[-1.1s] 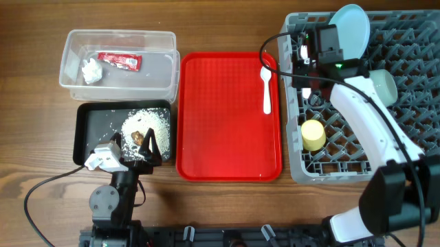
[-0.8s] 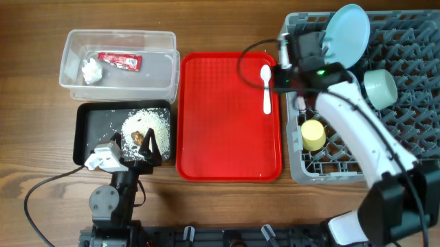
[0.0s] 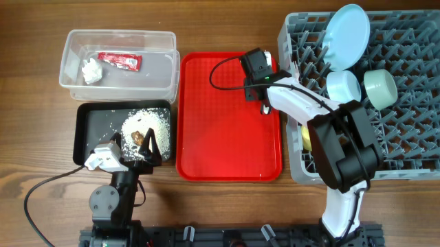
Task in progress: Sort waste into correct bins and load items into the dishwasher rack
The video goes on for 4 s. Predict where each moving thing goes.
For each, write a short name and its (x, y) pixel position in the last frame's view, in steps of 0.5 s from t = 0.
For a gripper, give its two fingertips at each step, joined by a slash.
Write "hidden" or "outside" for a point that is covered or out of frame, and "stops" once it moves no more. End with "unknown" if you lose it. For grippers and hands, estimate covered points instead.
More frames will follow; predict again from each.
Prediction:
white plastic spoon: (266, 88) (262, 80) (275, 77) (296, 87) stops
robot's right gripper: (255, 88)/(271, 86) (247, 97)/(249, 96) (305, 64)/(308, 64) (288, 63)/(326, 58) (306, 121)/(350, 100) (291, 139)/(328, 118) (287, 137)/(323, 120) stops

